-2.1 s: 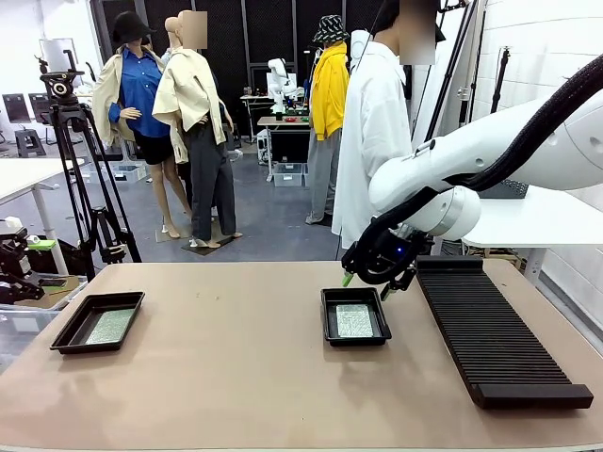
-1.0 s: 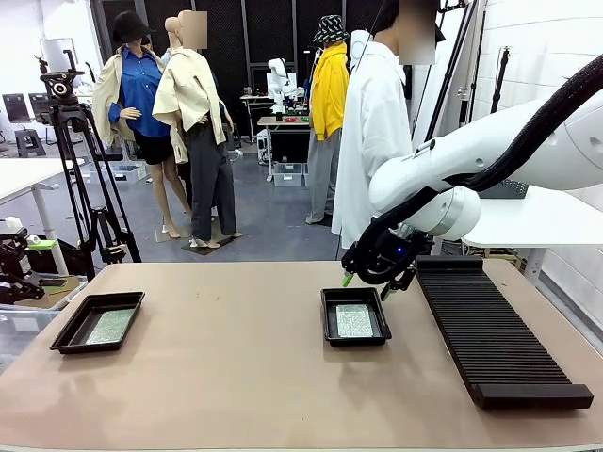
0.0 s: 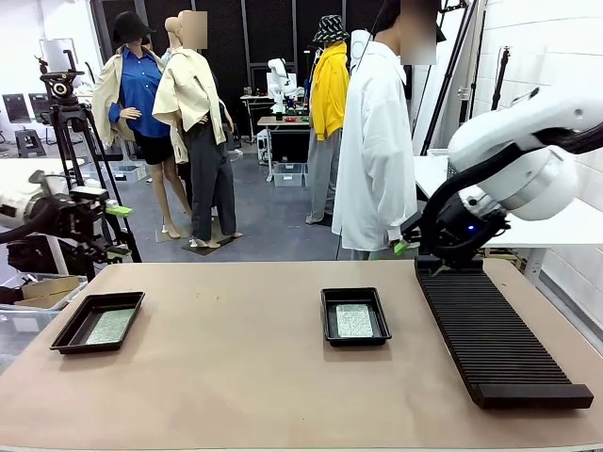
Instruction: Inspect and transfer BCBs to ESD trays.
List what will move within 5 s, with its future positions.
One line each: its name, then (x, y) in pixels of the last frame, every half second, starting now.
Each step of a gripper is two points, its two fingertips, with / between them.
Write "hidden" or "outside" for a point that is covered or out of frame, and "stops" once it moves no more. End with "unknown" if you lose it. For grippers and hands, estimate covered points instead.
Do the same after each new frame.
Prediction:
robot's left gripper: (129, 216)/(128, 254) (179, 212)/(167, 248) (223, 216)/(201, 249) (267, 225)/(236, 252) (304, 249)/(268, 271) (327, 264)/(292, 284) (337, 275)/(303, 293) (345, 291)/(311, 308) (349, 300)/(316, 317) stops
robot's right gripper: (430, 273)/(398, 252) (461, 265)/(435, 238) (481, 266)/(465, 233) (484, 267)/(475, 232) stops

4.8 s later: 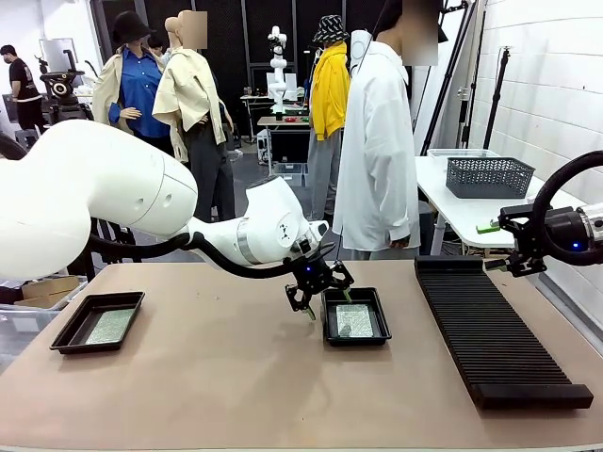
black tray with circuit board: (355, 316) (355, 316) (355, 316) (358, 316) (360, 316) (360, 316) (349, 316) (325, 318) (302, 320) (278, 320) (254, 321)
robot's left gripper: (349, 301)/(316, 317) (348, 303)/(318, 317) (342, 310)/(326, 316) (333, 316)/(332, 316) (333, 317)/(332, 317) (333, 317)/(332, 317) (324, 315)/(323, 316) (300, 318)/(299, 318) (278, 317)/(277, 318) (259, 320)/(258, 320) (234, 322)/(233, 323)

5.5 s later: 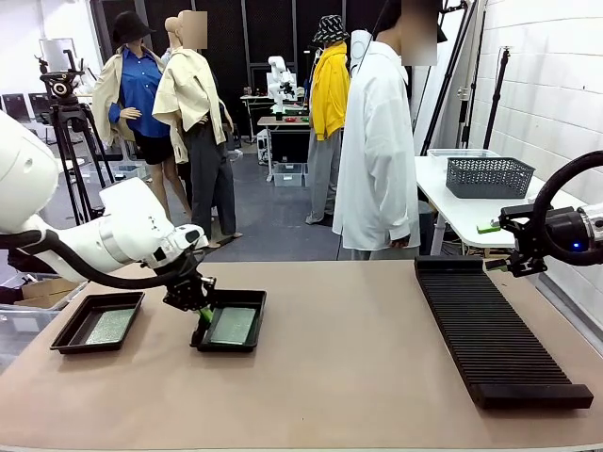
black tray with circuit board: (230, 321) (214, 323) (197, 324) (181, 326) stops
robot's left gripper: (209, 318)/(208, 319) (180, 320)/(179, 320) (162, 323)/(161, 323) (160, 323)/(158, 323) (165, 319)/(148, 323) (167, 302)/(135, 311) (167, 301)/(133, 311) (167, 301)/(133, 311) (167, 301)/(133, 311) (167, 298)/(133, 309) (136, 263)/(108, 289)

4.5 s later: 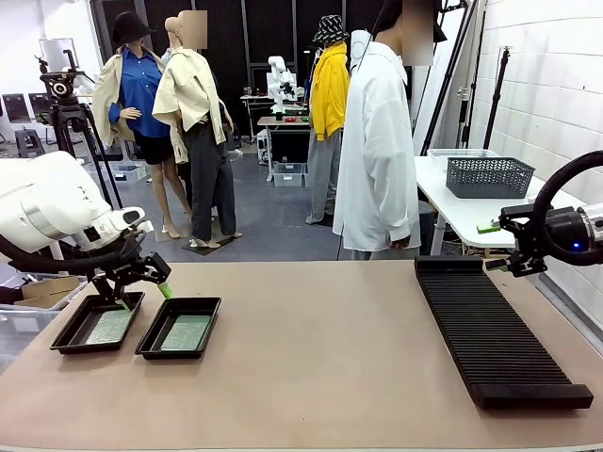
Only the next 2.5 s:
robot's left gripper: (167, 298)/(133, 309) (136, 263)/(108, 289) (93, 232)/(77, 267) (64, 214)/(64, 254) (65, 223)/(67, 262) (68, 236)/(67, 274)

